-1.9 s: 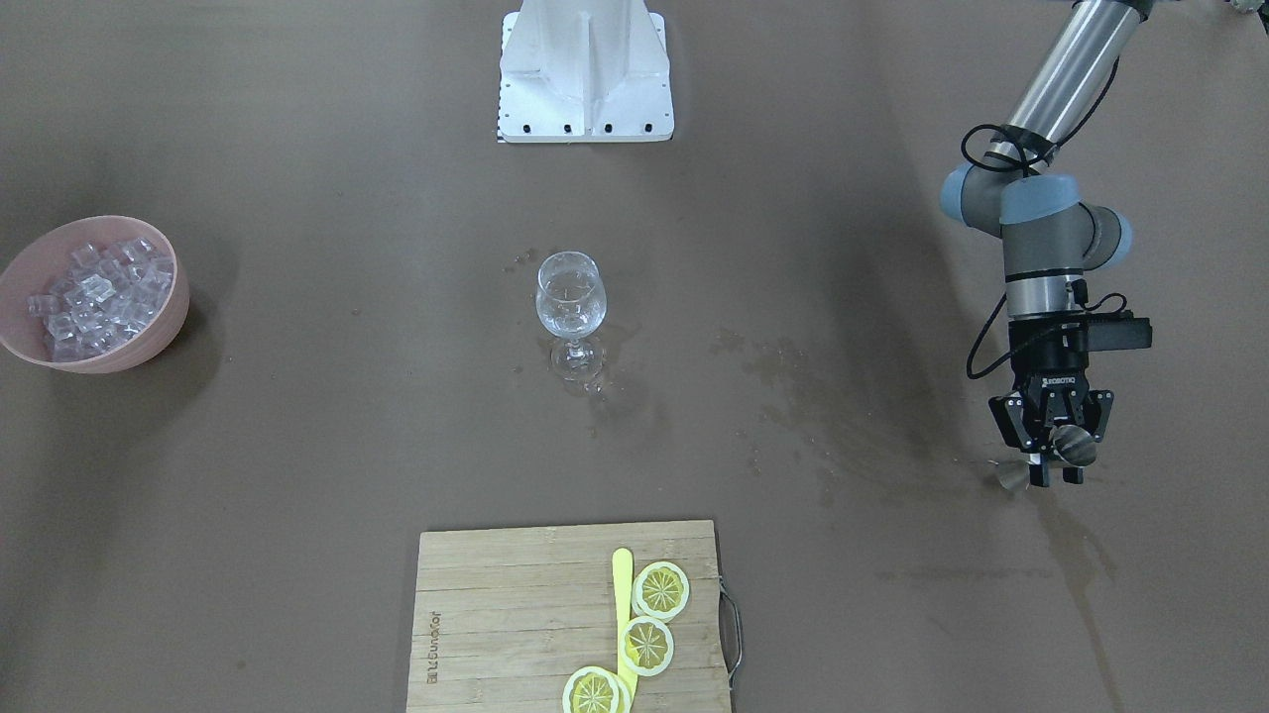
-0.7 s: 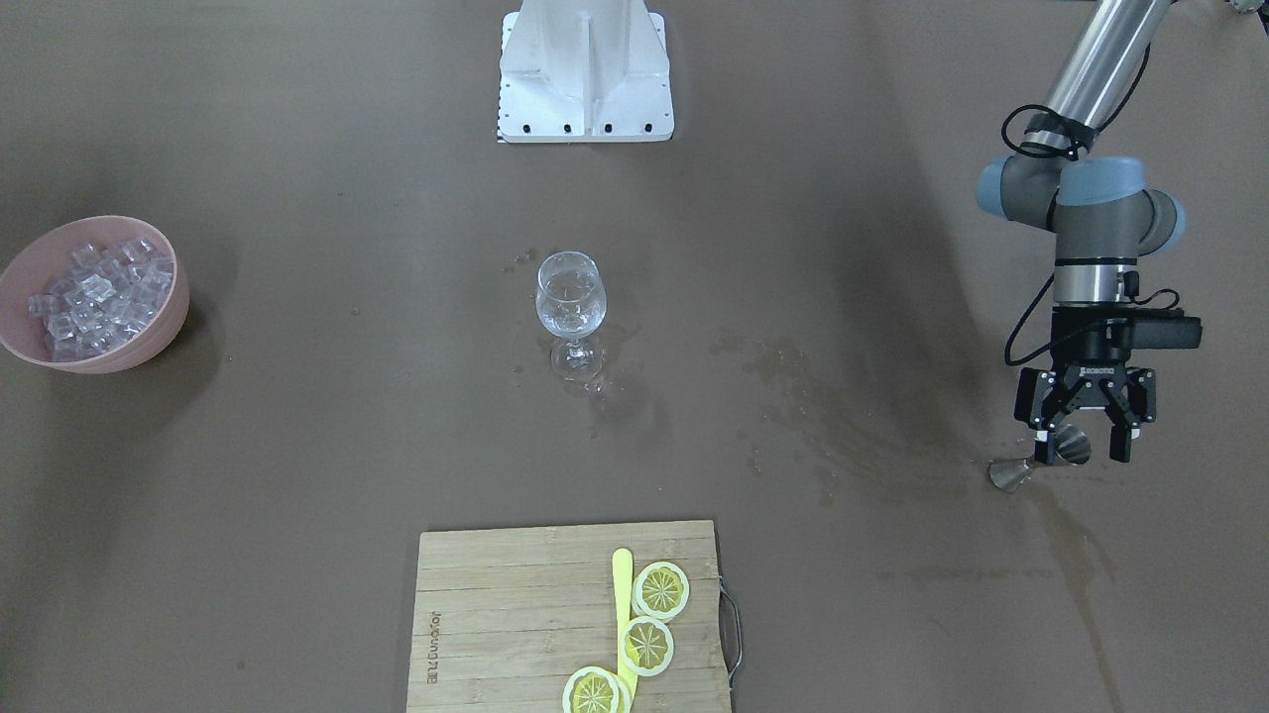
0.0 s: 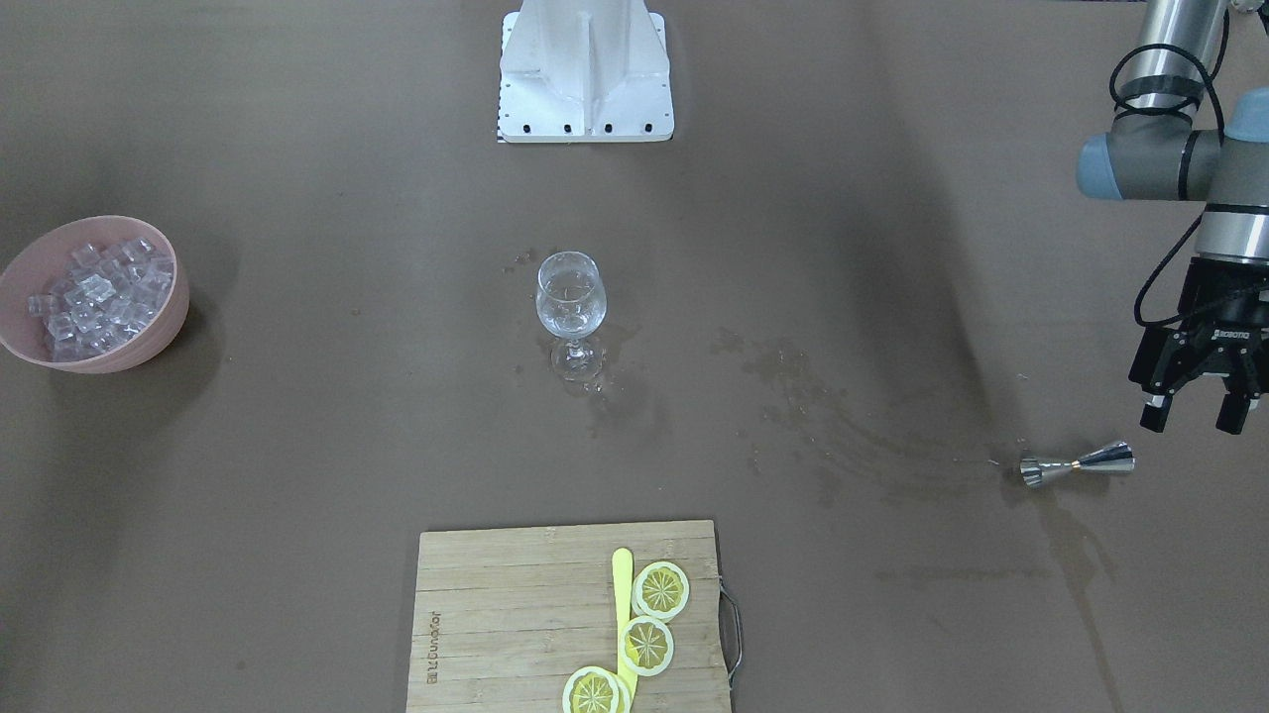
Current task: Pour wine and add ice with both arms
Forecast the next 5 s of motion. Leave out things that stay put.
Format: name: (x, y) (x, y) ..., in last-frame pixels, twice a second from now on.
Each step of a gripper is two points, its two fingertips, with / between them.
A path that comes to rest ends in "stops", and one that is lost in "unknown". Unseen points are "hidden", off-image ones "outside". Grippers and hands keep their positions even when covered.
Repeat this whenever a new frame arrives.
robot's right gripper: outside outside outside (37, 290)/outside (113, 275)/(26, 288) (134, 260)/(53, 282) (142, 261)/(64, 288) (136, 268)/(65, 293) (125, 280)/(77, 297) (112, 289)/(92, 296) (93, 291)/(72, 299)

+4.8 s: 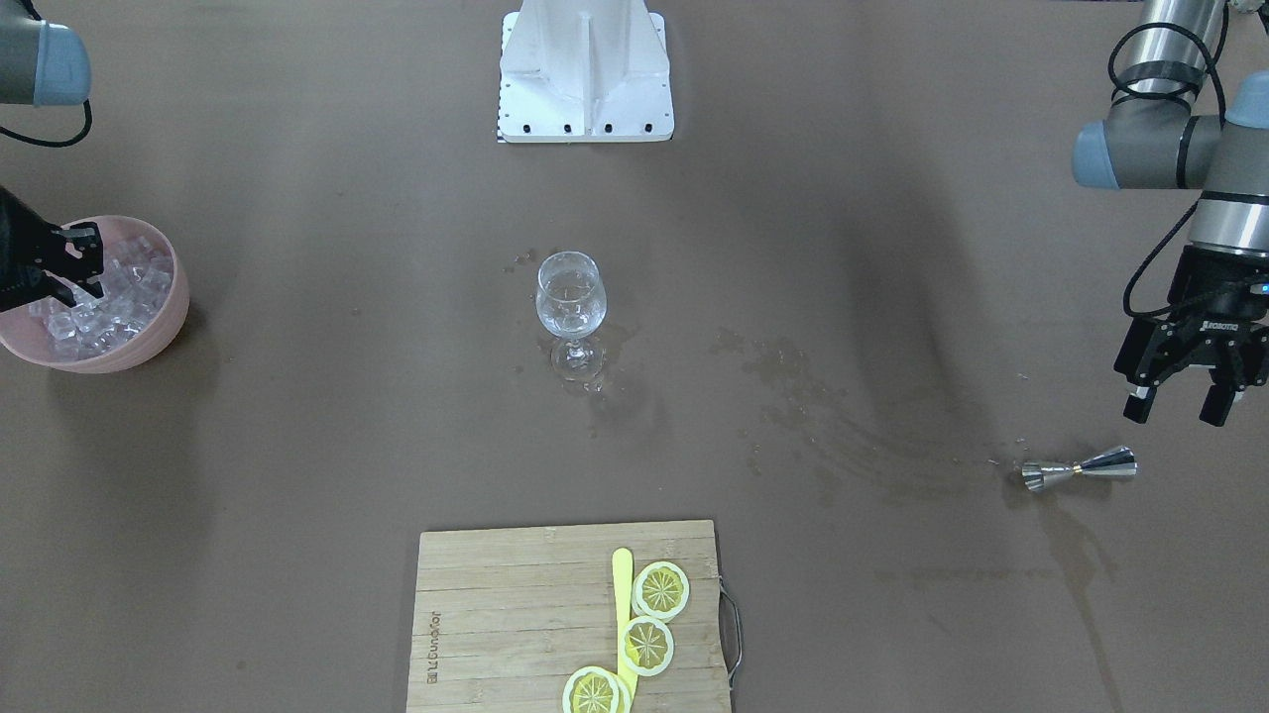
clear ice cube: (91, 293) (99, 294) (140, 291) (273, 276) (384, 261) (489, 245) (550, 244) (564, 269) (571, 309) stops
robot's left gripper: (1208, 423)/(1135, 420) (1223, 420)/(1150, 415) outside/(1267, 411) outside outside outside outside outside outside outside outside
robot's right gripper: (104, 292)/(83, 300) (93, 288)/(70, 297) (140, 291)/(117, 300) (275, 274)/(252, 281) (456, 246)/(434, 251) (531, 232)/(511, 236) (571, 237)/(551, 241) (572, 248)/(551, 252) (572, 258)/(543, 262) (577, 254)/(493, 268) (481, 282)/(394, 297)

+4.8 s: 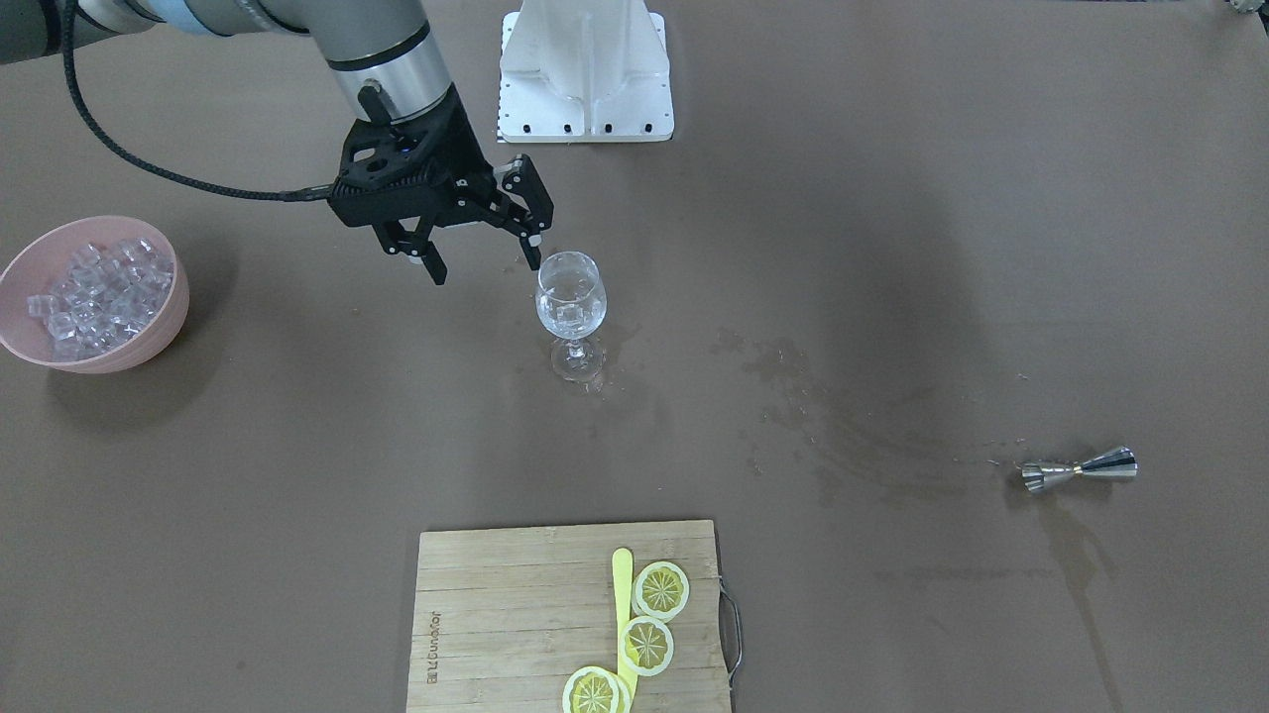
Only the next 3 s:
robot's right gripper: (537, 266)/(452, 280) (374, 303)/(283, 320) (94, 319)/outside outside outside outside outside

